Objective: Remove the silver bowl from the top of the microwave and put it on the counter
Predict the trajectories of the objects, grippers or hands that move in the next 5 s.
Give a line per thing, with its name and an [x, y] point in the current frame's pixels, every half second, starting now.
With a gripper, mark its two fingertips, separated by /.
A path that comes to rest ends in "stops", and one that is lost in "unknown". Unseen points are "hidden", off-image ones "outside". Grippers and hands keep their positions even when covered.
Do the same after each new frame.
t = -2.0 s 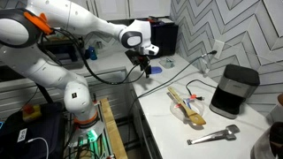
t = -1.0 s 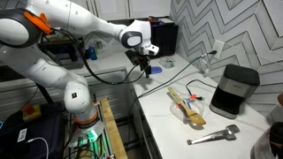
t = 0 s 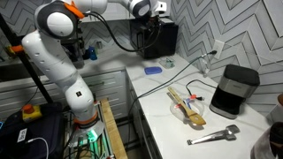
small silver bowl with red contents: hidden hidden hidden hidden [153, 20] [153, 20] [153, 20] [153, 19] [155, 16] [159, 10] [160, 11]
gripper: [160, 33]/[152, 27] [160, 30]/[153, 24] [157, 28]/[150, 21] [154, 22]/[149, 14] [156, 21]/[154, 17] [158, 21]/[155, 16] [159, 23]/[157, 20] [157, 24]/[157, 23] [158, 19]/[158, 19] [165, 11]/[165, 11] [164, 13]/[164, 13]

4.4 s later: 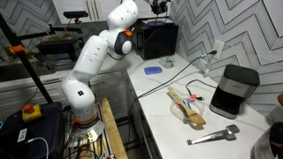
small silver bowl with red contents: [158, 9] [160, 11] [161, 13] [162, 14] hidden hidden hidden hidden hidden hidden hidden
gripper: [164, 12]/[164, 12] [164, 12]/[164, 12] [165, 15]/[165, 15] [165, 16]/[165, 15] [172, 21]/[172, 21] [170, 33]/[170, 33] [170, 34]/[170, 34] [163, 49]/[163, 49] [160, 58]/[160, 58] [161, 58]/[161, 57] [171, 64]/[171, 64]

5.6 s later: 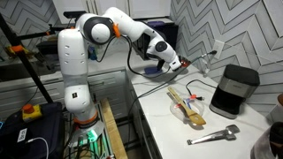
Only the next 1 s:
small silver bowl with red contents: [184, 63] [185, 69] [187, 71]

